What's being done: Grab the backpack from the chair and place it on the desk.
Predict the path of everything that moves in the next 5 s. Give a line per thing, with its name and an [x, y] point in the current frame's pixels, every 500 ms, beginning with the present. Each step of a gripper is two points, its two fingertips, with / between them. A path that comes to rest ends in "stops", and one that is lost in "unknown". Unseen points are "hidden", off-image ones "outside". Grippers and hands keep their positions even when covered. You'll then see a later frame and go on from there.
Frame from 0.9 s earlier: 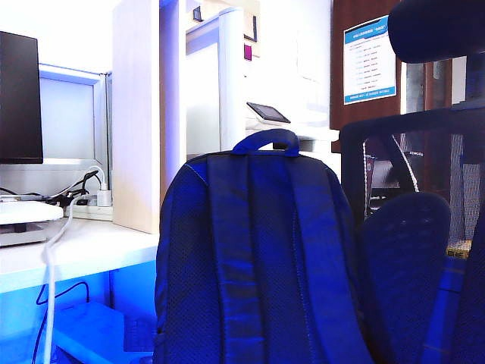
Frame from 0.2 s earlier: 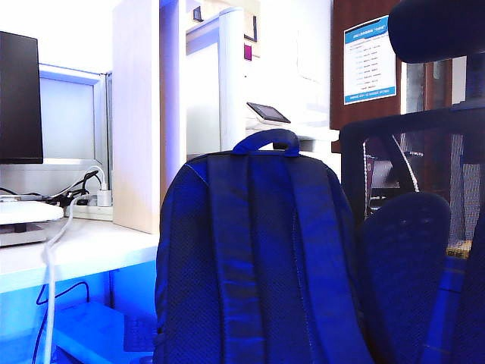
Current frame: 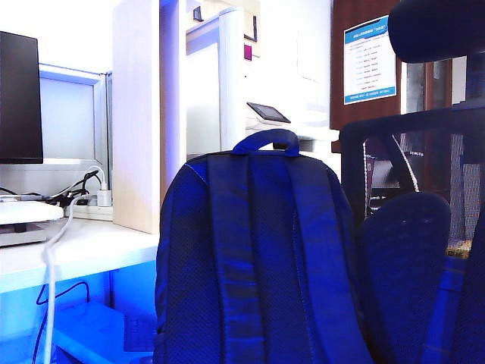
dark blue backpack: [259, 267] [259, 267] [259, 267] [259, 267] [259, 267] [260, 267] [263, 267] [262, 265] [237, 230] [163, 151] [69, 90]
left gripper: outside outside outside outside [169, 130]/[141, 151] [193, 164]/[166, 179] [203, 183]/[181, 192] [203, 183]/[191, 185] [182, 118]/[174, 117] [162, 58]/[155, 57] outside
right gripper: outside outside [463, 141]/[476, 155] [459, 104]/[476, 125] [456, 78]/[478, 105] [455, 76]/[480, 107] [448, 90]/[473, 120] [436, 74]/[456, 109] [432, 75]/[450, 111] [431, 55]/[446, 94] [428, 17]/[440, 59]

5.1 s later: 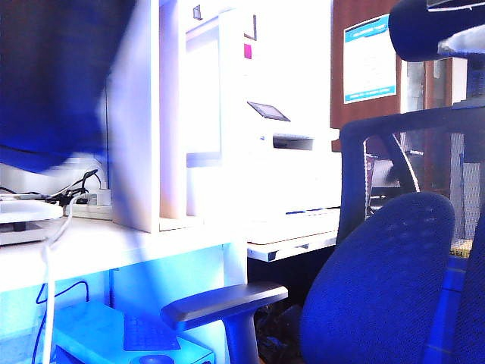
dark blue backpack: [42, 72] [11, 83] [41, 215] [35, 222] stops
right gripper: [427, 5]/[439, 49] [426, 0]/[436, 23] [429, 2]/[438, 46] [427, 0]/[435, 34] [431, 4]/[441, 20] [444, 21]/[461, 47] [462, 42]/[479, 59] outside outside outside outside

